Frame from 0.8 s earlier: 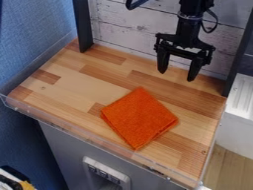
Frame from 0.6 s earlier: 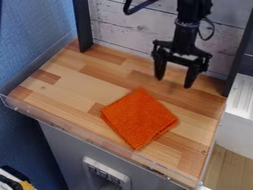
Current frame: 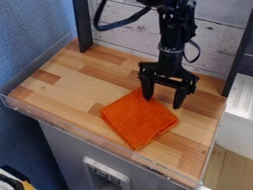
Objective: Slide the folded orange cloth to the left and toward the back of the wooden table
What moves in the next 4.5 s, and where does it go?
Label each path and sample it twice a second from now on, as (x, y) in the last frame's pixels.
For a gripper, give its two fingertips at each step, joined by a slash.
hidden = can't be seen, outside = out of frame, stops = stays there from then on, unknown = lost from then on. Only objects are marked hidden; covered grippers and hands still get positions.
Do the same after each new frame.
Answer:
folded orange cloth: (139, 118) (139, 118) (139, 118) (138, 117) (131, 113) (122, 105) (117, 97) (113, 94) (103, 92) (103, 92)
black robot gripper: (147, 100)/(176, 109) (140, 111)/(166, 119) (141, 121)/(153, 125) (136, 119)/(140, 120) (122, 113)/(126, 114) (110, 105)/(114, 106) (107, 97)/(111, 98) (102, 93)/(108, 94) (91, 78)/(106, 82) (89, 54)/(110, 60)

